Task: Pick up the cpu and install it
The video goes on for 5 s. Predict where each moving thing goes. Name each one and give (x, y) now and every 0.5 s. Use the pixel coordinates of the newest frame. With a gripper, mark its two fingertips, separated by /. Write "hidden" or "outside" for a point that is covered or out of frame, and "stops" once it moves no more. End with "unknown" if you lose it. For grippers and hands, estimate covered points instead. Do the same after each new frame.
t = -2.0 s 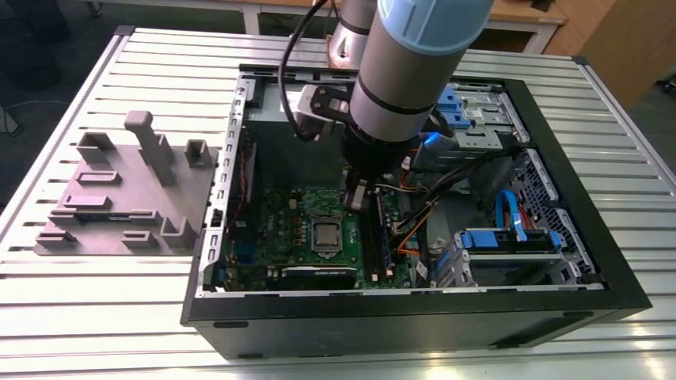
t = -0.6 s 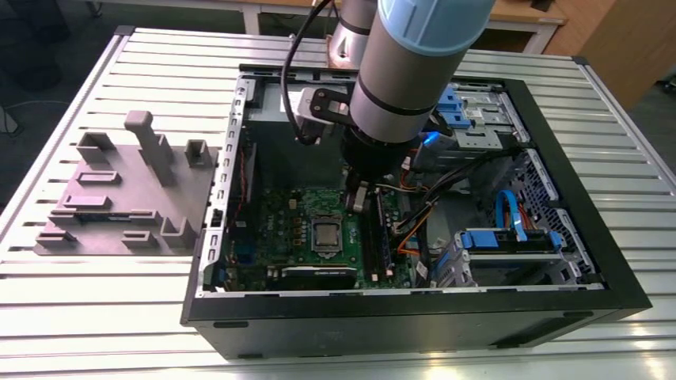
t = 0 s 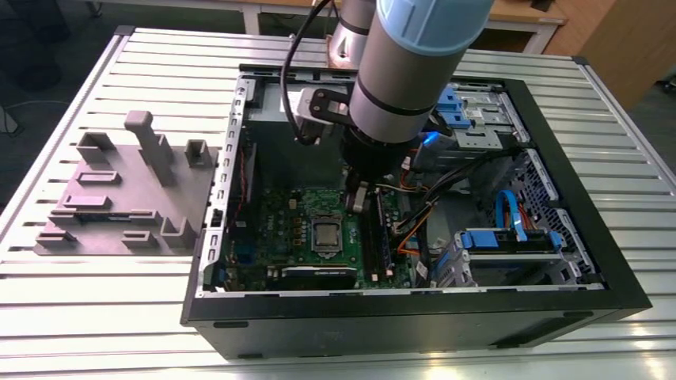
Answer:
gripper: (354, 206)/(354, 206) (353, 208)/(353, 208) (353, 210)/(353, 211) (353, 212)/(353, 212) (353, 212)/(353, 212) (353, 212)/(353, 212) (353, 213)/(353, 213) (353, 214)/(353, 214) (353, 217)/(353, 217) stops

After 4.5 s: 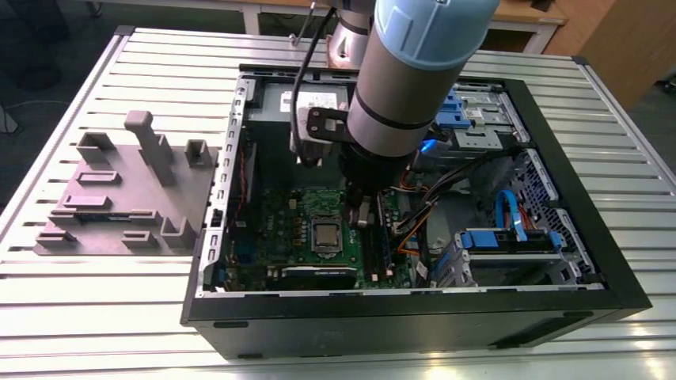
gripper: (353, 220)/(353, 220) (352, 222)/(352, 222) (352, 224)/(352, 224) (352, 228)/(352, 228) (352, 231)/(352, 231) (351, 235)/(351, 235) (351, 239)/(351, 239) (351, 242)/(351, 242) (351, 245)/(351, 245) stops

